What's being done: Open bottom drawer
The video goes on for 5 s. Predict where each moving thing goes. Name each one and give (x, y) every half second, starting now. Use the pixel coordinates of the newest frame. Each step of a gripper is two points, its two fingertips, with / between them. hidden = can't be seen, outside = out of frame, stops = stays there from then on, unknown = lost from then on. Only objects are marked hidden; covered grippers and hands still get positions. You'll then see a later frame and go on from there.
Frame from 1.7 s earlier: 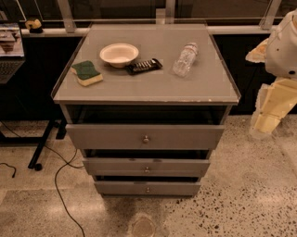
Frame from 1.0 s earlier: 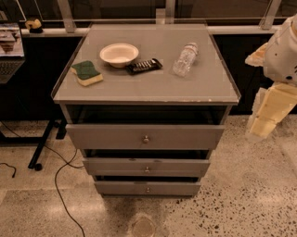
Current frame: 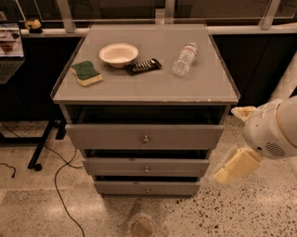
robot gripper with yellow fingers: (232, 111)/(215, 181) (228, 120)/(205, 185) (227, 123)/(202, 187) (226, 138)/(196, 195) (222, 150)/(188, 198) (216, 156)/(186, 194) (206, 164)/(190, 184) (197, 171)/(195, 176) (196, 172)/(195, 175) (194, 179)/(193, 182) (192, 186)/(190, 188)

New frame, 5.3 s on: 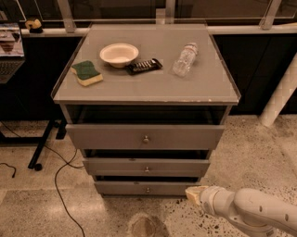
robot gripper with yellow fingers: (187, 189)/(186, 191) (186, 191)/(185, 193) (186, 196)/(185, 198) (186, 203)/(185, 206) (186, 206)/(185, 209) (186, 206)/(185, 209) (183, 203)/(182, 206) (181, 198)/(180, 201) (180, 193)/(179, 196) (180, 193)/(179, 196) (178, 191)/(177, 193)

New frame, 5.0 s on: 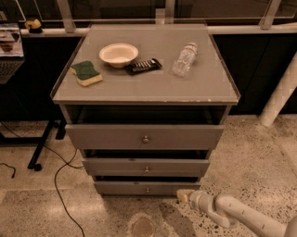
robot gripper with yellow fingers: (178, 191)/(177, 193) (179, 189)/(178, 191) (180, 186)/(179, 189) (179, 183)/(178, 186) (177, 180)/(176, 183) (177, 179)/(176, 181) (176, 179)/(175, 181) (176, 179)/(175, 181) (176, 179)/(175, 181) (177, 181)/(176, 184) (180, 185)/(179, 188)

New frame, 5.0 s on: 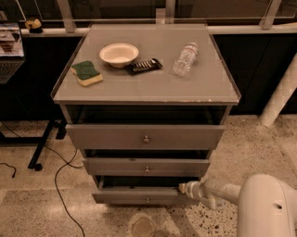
gray wooden drawer: (147, 191) (147, 192) (147, 192) (147, 192) (147, 193) (147, 195) (147, 197) stops
robot gripper with yellow fingers: (180, 185)/(179, 188) (179, 186)/(179, 189) (177, 186)/(177, 188) (177, 186)/(176, 189) (177, 189)/(177, 192) (183, 192)/(182, 195) (187, 196)/(186, 199) (186, 195)/(185, 198) (180, 194)/(180, 197) (180, 196)/(180, 199) (181, 200)/(181, 203)

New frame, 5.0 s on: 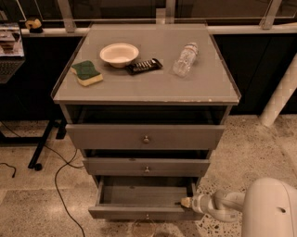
gray wooden drawer: (147, 199) (147, 201) (147, 202) (147, 202) (147, 202) (147, 203) (147, 204) (147, 206) stops
robot gripper with yellow fingers: (181, 200)/(181, 203) (182, 204)/(182, 207) (183, 208)/(183, 212) (181, 207)/(181, 210) (180, 205)/(179, 208) (180, 208)/(179, 211) (180, 210)/(180, 213) (183, 214)/(183, 218) (185, 214)/(185, 218) (187, 206)/(187, 209) (187, 203)/(187, 206)

